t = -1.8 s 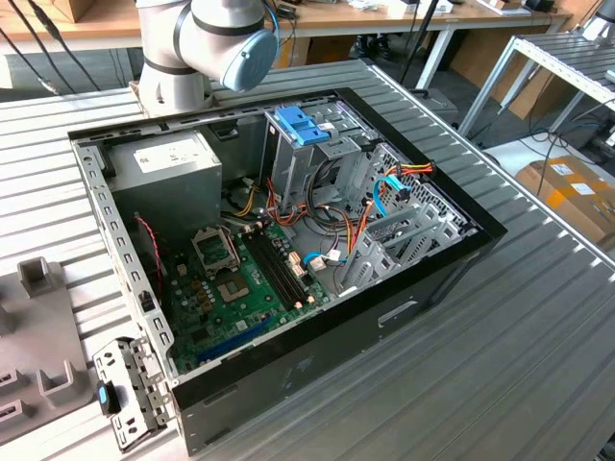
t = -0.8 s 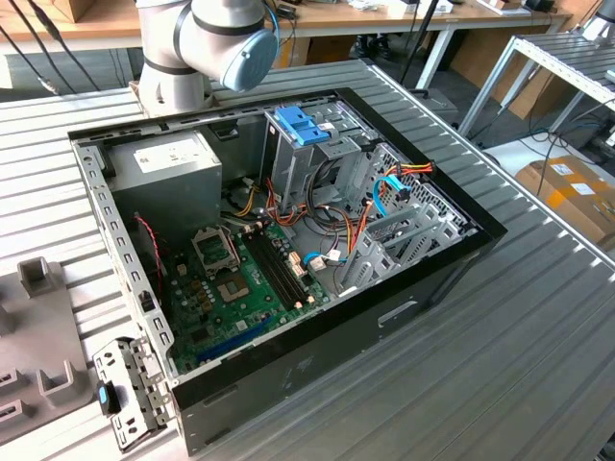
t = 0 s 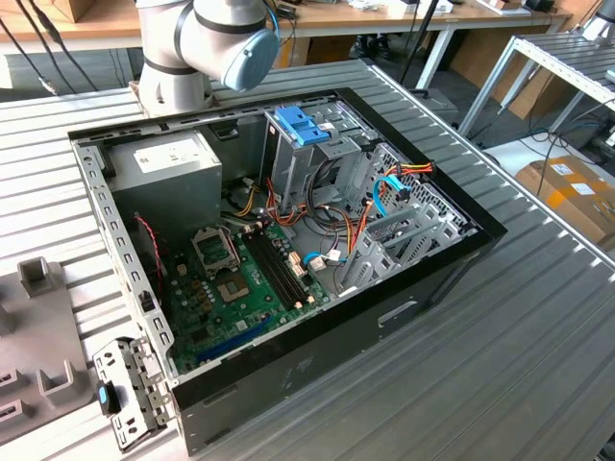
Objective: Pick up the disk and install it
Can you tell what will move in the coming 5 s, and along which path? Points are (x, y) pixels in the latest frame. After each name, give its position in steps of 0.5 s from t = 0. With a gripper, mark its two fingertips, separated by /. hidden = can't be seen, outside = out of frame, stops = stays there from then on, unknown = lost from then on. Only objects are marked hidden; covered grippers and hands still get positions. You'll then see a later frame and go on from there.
hard disk in blue caddy: hidden hidden hidden hidden hidden hidden (3, 144) (8, 120) (13, 97) (24, 83) (35, 77)

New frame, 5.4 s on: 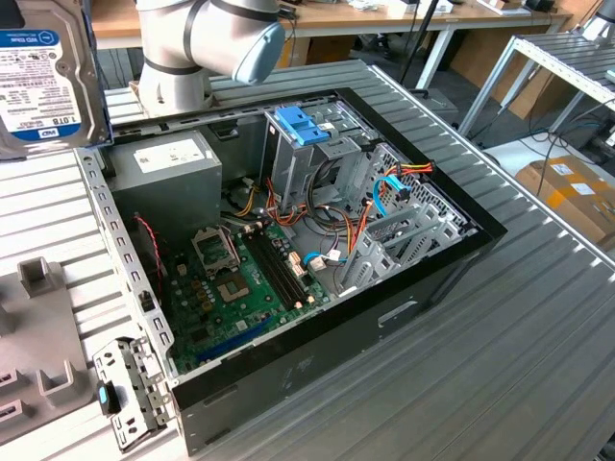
hard disk in blue caddy: (44, 74) (63, 72) (81, 70) (101, 68) (121, 66) (141, 65) (161, 63) (179, 61) (194, 59) (200, 59) (207, 58)
gripper: (8, 15)/(11, 29) (32, 14)/(36, 28) (59, 13)/(65, 26) (91, 12)/(97, 24) (122, 11)/(129, 23) (141, 10)/(149, 22) (160, 9)/(168, 21) (179, 9)/(188, 20) (192, 9)/(201, 19) (200, 8)/(209, 19) (201, 8)/(211, 19)

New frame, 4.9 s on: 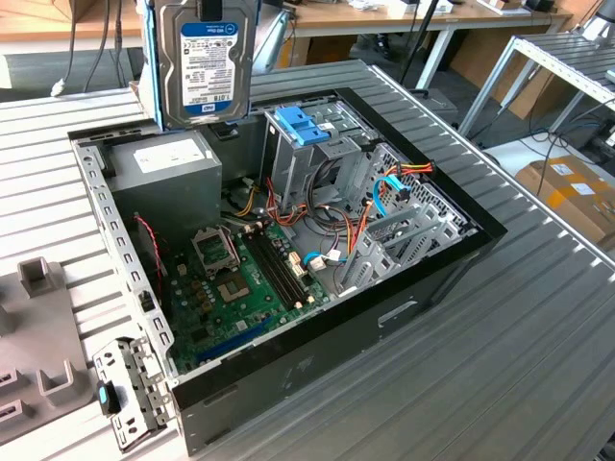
hard disk in blue caddy: (205, 59) (216, 58) (232, 56) (249, 53) (268, 52) (284, 50) (296, 49) (307, 48) (314, 48) (315, 49) (318, 51)
gripper: (200, 8)/(210, 19) (215, 8)/(225, 18) (232, 7)/(242, 17) (256, 6)/(266, 16) (270, 5)/(281, 15) (284, 5)/(295, 14) (300, 4)/(311, 14) (312, 4)/(324, 13) (317, 4)/(329, 13) (319, 5)/(330, 14) (321, 7)/(333, 16)

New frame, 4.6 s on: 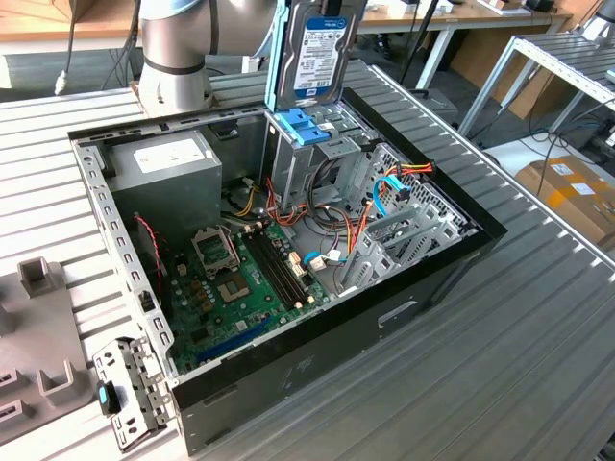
hard disk in blue caddy: (315, 49) (319, 52) (322, 55) (327, 59) (332, 62) (335, 65) (340, 69) (344, 72) (350, 73) (358, 75) (366, 78)
gripper: (319, 5)/(331, 14) (322, 7)/(334, 17) (326, 11)/(339, 20) (331, 15)/(343, 24) (336, 19)/(349, 29) (341, 23)/(354, 33) (346, 27)/(359, 37) (350, 29)/(363, 40) (357, 30)/(371, 40) (364, 30)/(378, 41) (374, 35)/(388, 46)

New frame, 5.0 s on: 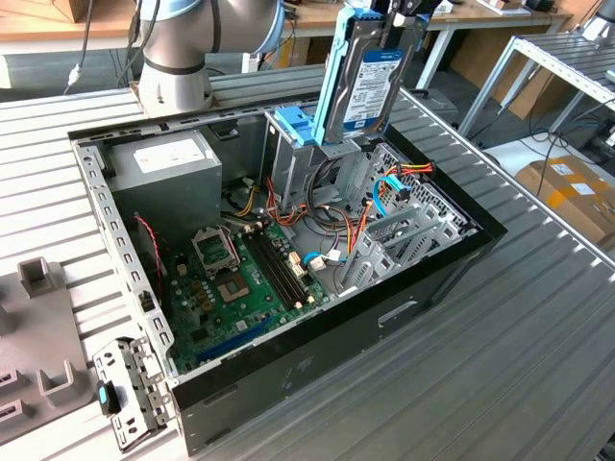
hard disk in blue caddy: (366, 78) (375, 84) (384, 90) (395, 100) (407, 111) (414, 122) (419, 134) (424, 145) (429, 157) stops
gripper: (374, 35)/(388, 46) (384, 41)/(398, 52) (393, 48)/(408, 59) (407, 58)/(423, 70) (421, 68)/(438, 81) (440, 83)/(458, 96) (455, 94)/(474, 109) (455, 100)/(474, 115) (451, 113)/(470, 127) (452, 114)/(471, 129) (450, 118)/(468, 133)

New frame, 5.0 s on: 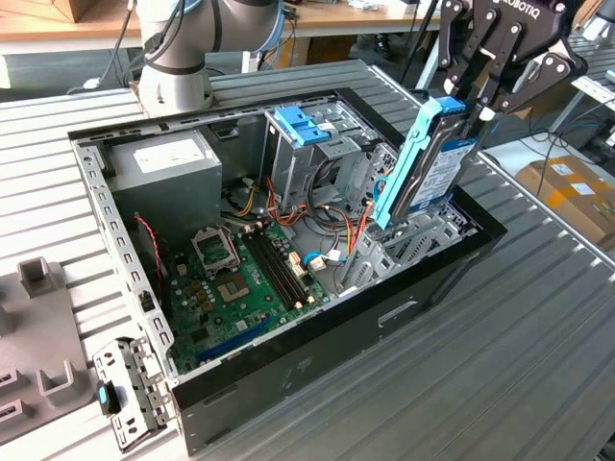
hard disk in blue caddy: (428, 161) (428, 162) (427, 162) (426, 163) (425, 165) (424, 168) (423, 170) (421, 174) stops
gripper: (450, 118)/(468, 133) (451, 120)/(468, 134) (450, 119)/(468, 134) (450, 121)/(468, 136) (449, 124)/(466, 139) (447, 128)/(464, 143) (446, 129)/(463, 144) (444, 133)/(460, 147) stops

